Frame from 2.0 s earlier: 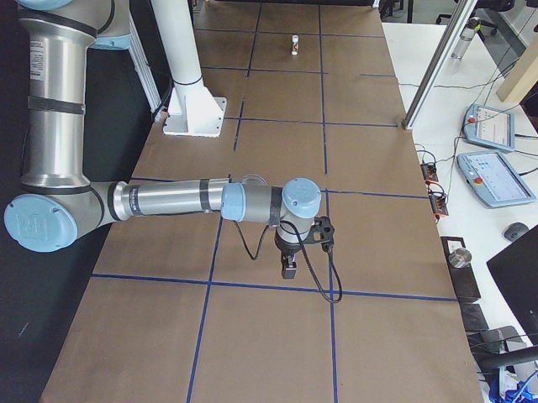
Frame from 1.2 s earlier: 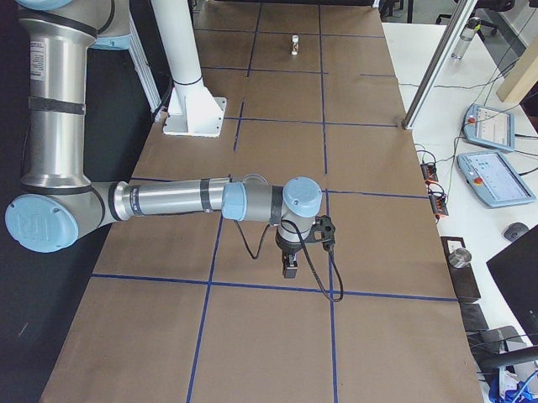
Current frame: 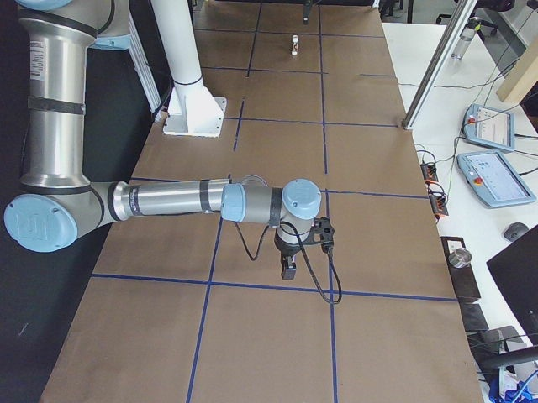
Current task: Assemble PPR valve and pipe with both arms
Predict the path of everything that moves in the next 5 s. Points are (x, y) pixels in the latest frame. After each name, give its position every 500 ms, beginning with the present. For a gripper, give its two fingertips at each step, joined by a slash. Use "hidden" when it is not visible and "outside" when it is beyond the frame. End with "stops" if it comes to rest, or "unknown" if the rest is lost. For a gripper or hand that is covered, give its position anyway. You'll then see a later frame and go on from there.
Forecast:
white PPR valve with brass middle: (295, 45) (295, 45) (295, 45) (295, 45) (296, 44) (296, 43) (295, 53) (293, 63) (292, 77) (290, 93) (289, 107)
right gripper: (305, 23)/(306, 20) (300, 31)/(301, 27) (295, 38)/(295, 34) (294, 39)/(294, 35) (294, 38)/(294, 34) (295, 36)/(295, 33) (294, 46)/(294, 42) (294, 56)/(294, 53) (293, 70)/(293, 66) (292, 87)/(292, 83) (291, 101)/(291, 96)

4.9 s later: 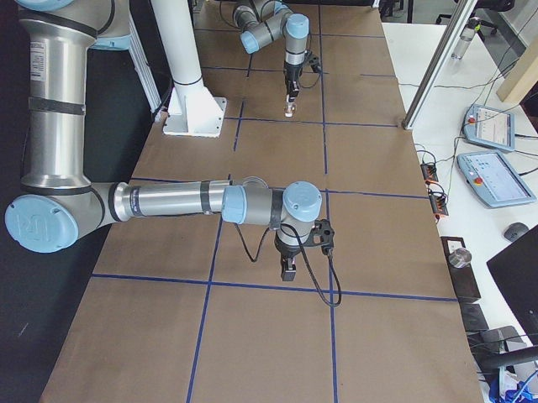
left gripper: (288, 280)/(288, 272) (288, 281)/(288, 272) (288, 281)/(288, 273) (288, 280)/(289, 272) (288, 280)/(289, 271) (288, 280)/(289, 272) (288, 281)/(288, 273) (289, 280)/(290, 271) (291, 277)/(292, 268) (294, 274)/(295, 266) (298, 263)/(298, 255)
right gripper: (291, 100)/(291, 96) (291, 103)/(291, 99) (291, 107)/(291, 102) (292, 106)/(292, 102) (294, 106)/(294, 102) (294, 106)/(294, 101) (294, 107)/(294, 101) (299, 97)/(299, 91) (307, 79)/(307, 73) (315, 61)/(316, 56) outside

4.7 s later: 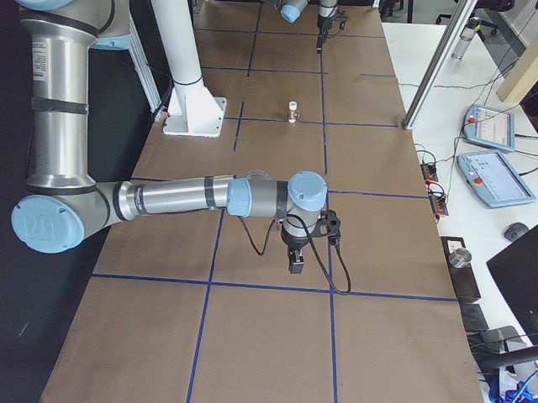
small chrome pipe fitting: hidden hidden hidden (282, 226) (282, 226) (282, 226) (282, 226) (284, 220) (292, 194) (300, 168) (306, 142)
left gripper: (295, 273)/(296, 264) (300, 255)/(301, 248) (304, 238)/(305, 231) (305, 227)/(306, 220) (296, 230)/(297, 222) (291, 234)/(291, 226) (287, 236)/(287, 228) (286, 229)/(286, 221) (293, 201)/(293, 194) (300, 173)/(300, 167) (304, 145)/(305, 141)

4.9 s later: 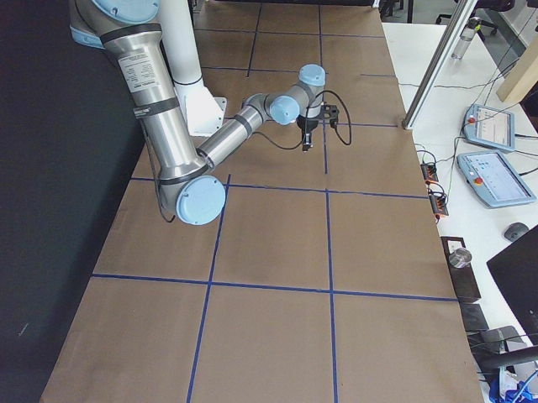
small chrome pipe fitting: (307, 147) (301, 123) (295, 98) (297, 96) (298, 96) (298, 97) (297, 98) (295, 99) stops
left gripper: (305, 150)/(306, 146) (299, 125)/(300, 122) (294, 101)/(294, 97) (296, 99)/(296, 95) (296, 99)/(296, 95) (296, 100)/(296, 96) (295, 101)/(295, 97) (293, 102)/(293, 99) stops

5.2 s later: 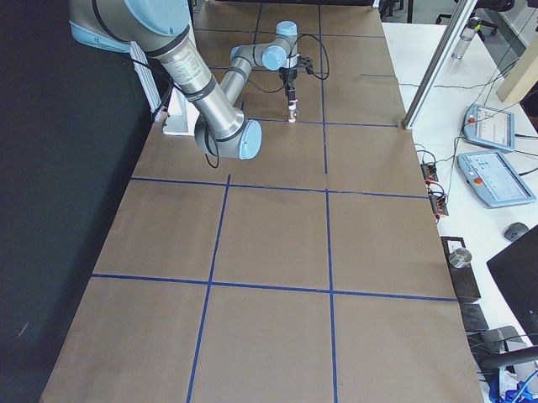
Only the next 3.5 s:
left gripper: (291, 104)/(291, 101) (292, 103)/(292, 97) (318, 135)/(321, 130) (344, 167)/(352, 163) (370, 200)/(382, 196) (349, 236)/(359, 231) (325, 272)/(332, 267) (307, 300)/(313, 294)

